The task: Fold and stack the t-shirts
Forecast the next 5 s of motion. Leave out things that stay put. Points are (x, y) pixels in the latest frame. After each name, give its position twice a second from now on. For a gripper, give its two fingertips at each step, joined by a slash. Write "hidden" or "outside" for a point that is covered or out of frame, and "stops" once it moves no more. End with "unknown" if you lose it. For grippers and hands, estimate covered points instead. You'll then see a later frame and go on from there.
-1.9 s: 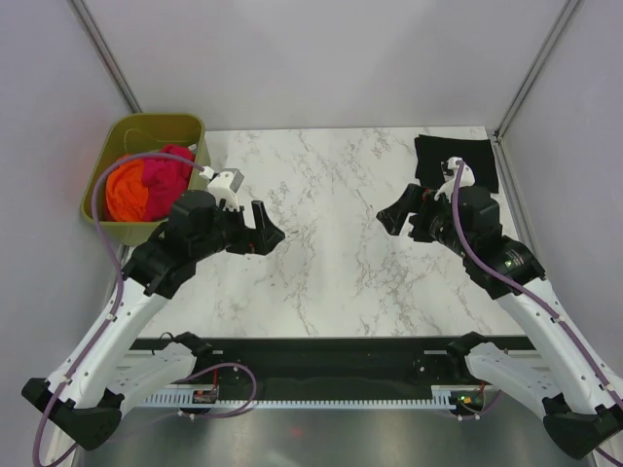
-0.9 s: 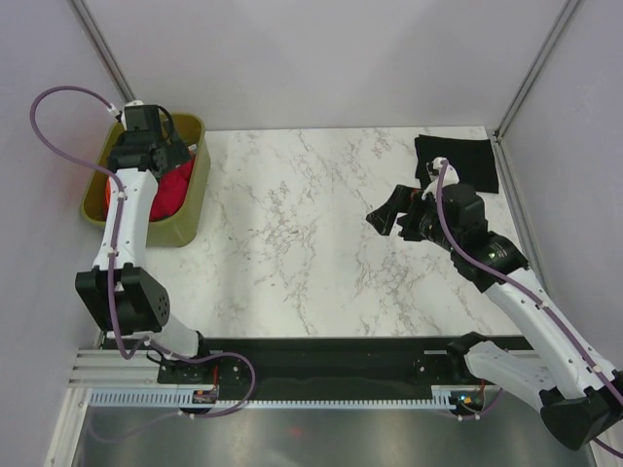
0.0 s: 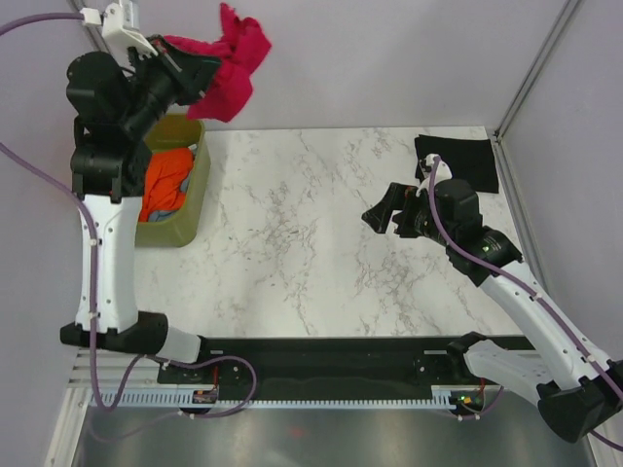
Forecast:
red t-shirt: (224, 68) (364, 257) (365, 259) (365, 259) (365, 259) (375, 245) (364, 188) (359, 248) (358, 274) stops
robot's left gripper: (215, 58)/(215, 58) (282, 261)/(305, 259) (286, 262)/(310, 261) (294, 263)/(309, 262) (302, 259)/(302, 259) (304, 242)/(304, 242) (285, 175)/(285, 175) (298, 256)/(309, 257) (287, 231)/(305, 230) (313, 201)/(324, 201) (317, 212)/(328, 214)
robot's right gripper: (365, 215)/(392, 217) (382, 234)/(411, 240) (400, 247)/(419, 254) (407, 228)/(418, 233) (404, 216)/(411, 218) (411, 196)/(411, 196) (493, 98)/(493, 98) (473, 193)/(473, 193) (455, 224)/(455, 224) (439, 226)/(439, 226) (432, 227)/(432, 227)

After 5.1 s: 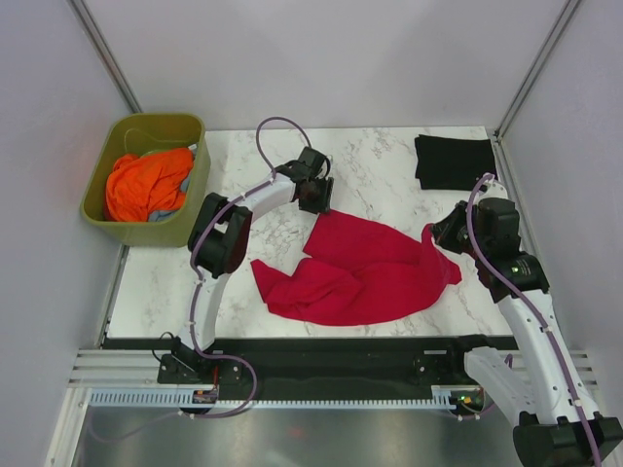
red t-shirt: (358, 274) (358, 274) (358, 274) (355, 241) (350, 108) (408, 207) (399, 229) (382, 241) (374, 247) (368, 238) (361, 227)
robot's left gripper: (318, 212)/(328, 213) (321, 210)/(328, 211) (325, 211)/(327, 211) (316, 190)/(316, 190) (239, 84)/(239, 84) (231, 121)/(231, 121) (297, 80)/(297, 80) (327, 139)/(339, 140) (318, 253)/(318, 253) (318, 222)/(318, 222) (326, 220)/(333, 221)
robot's right gripper: (432, 228)/(432, 228) (432, 227)/(432, 227) (431, 227)/(431, 227) (433, 184)/(433, 184) (494, 76)/(494, 76) (550, 101)/(550, 101) (499, 136)/(499, 136) (480, 185)/(480, 185) (468, 195)/(468, 195) (455, 203)/(455, 203) (443, 216)/(443, 216)

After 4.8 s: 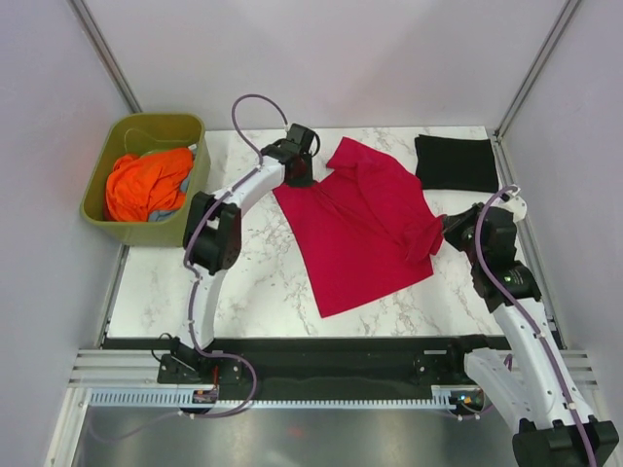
red t-shirt: (361, 227) (361, 227) (361, 227) (361, 227) (375, 203) (413, 220) (428, 260) (378, 195) (402, 164) (395, 238) (360, 260)
robot's left gripper: (306, 187)/(310, 187) (325, 288)/(334, 294) (319, 307)/(328, 314) (326, 311)/(326, 311) (311, 180)/(311, 180) (247, 155)/(247, 155) (282, 143)/(282, 143) (259, 114)/(259, 114) (213, 127)/(213, 127) (194, 136)/(194, 136) (249, 175)/(249, 175)
robot's right gripper: (445, 219)/(445, 219) (443, 216)/(443, 216) (444, 216)/(444, 216) (446, 216)/(446, 216) (512, 129)/(512, 129) outside (556, 98)/(556, 98) (483, 79)/(483, 79) (572, 93)/(572, 93) outside (439, 148)/(439, 148)

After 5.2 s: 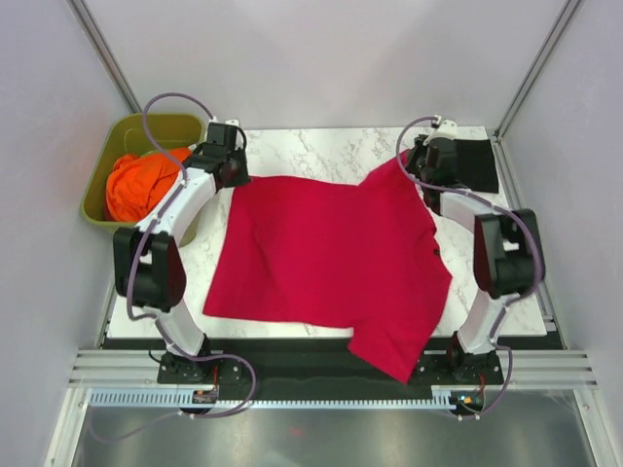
red t-shirt: (339, 257) (332, 244) (325, 232) (323, 233) (322, 239) (320, 245) stops
robot's left gripper: (243, 180)/(243, 180) (231, 149)/(231, 149) (234, 147)/(234, 147) (234, 160)/(234, 160) (233, 161)/(233, 161) (228, 170)/(228, 170) (225, 183)/(225, 183) (219, 190)/(231, 190) (226, 175)/(236, 175) (261, 199)/(270, 197) (262, 215)/(273, 212)
robot's right gripper: (409, 152)/(409, 152) (387, 127)/(387, 127) (384, 139)/(384, 139) (404, 159)/(404, 159) (422, 179)/(422, 179) (418, 223)/(418, 223) (413, 230)/(413, 230) (410, 237)/(417, 240) (419, 228)/(431, 236) (429, 238)/(438, 245) (432, 259)/(432, 259)

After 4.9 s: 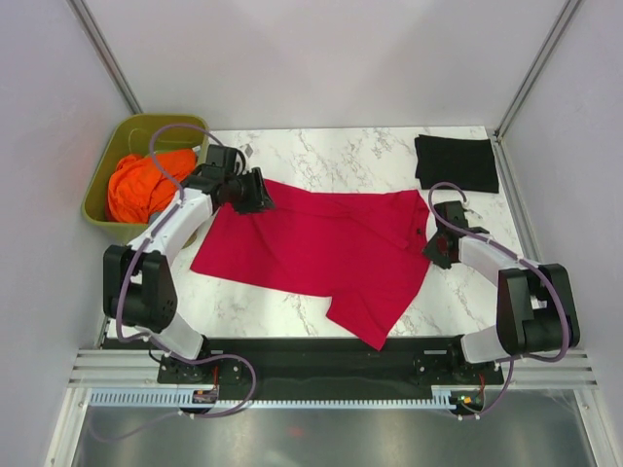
red t-shirt: (319, 248) (337, 249) (342, 247) stops
robot's left gripper: (263, 209)/(274, 206) (253, 224)/(262, 222) (250, 254)/(250, 254) (240, 259)/(241, 259) (236, 215)/(251, 208) (254, 215)/(268, 209) (248, 219)/(263, 212) (251, 204)/(267, 197) (253, 202)/(268, 197) (241, 187)/(259, 182) (252, 190)/(269, 186)
robot's right gripper: (428, 256)/(435, 261) (450, 257)/(450, 257) (453, 238)/(453, 238) (451, 237)/(451, 237) (447, 211)/(453, 213) (438, 262)/(444, 266) (450, 285)/(457, 290) (445, 263)/(450, 267) (439, 288)/(442, 291) (445, 277)/(451, 281) (426, 230)/(434, 237)

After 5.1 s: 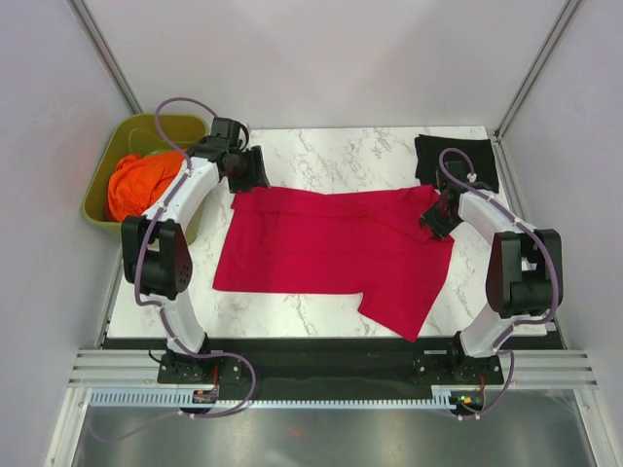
robot's left gripper: (253, 191)/(269, 187) (247, 203)/(261, 199) (236, 198)/(250, 195) (234, 201)/(244, 199) (237, 205)/(241, 204) (233, 205)/(241, 203) (230, 206)/(239, 204) (235, 205)/(235, 205) (233, 202)/(233, 202) (230, 201)/(237, 199) (231, 207)/(239, 205)
robot's right gripper: (424, 229)/(431, 237) (423, 231)/(431, 240) (429, 234)/(429, 234) (429, 232)/(429, 232) (430, 225)/(430, 225) (430, 222)/(430, 222) (431, 223)/(431, 223) (431, 223)/(431, 223) (435, 213)/(435, 213) stops

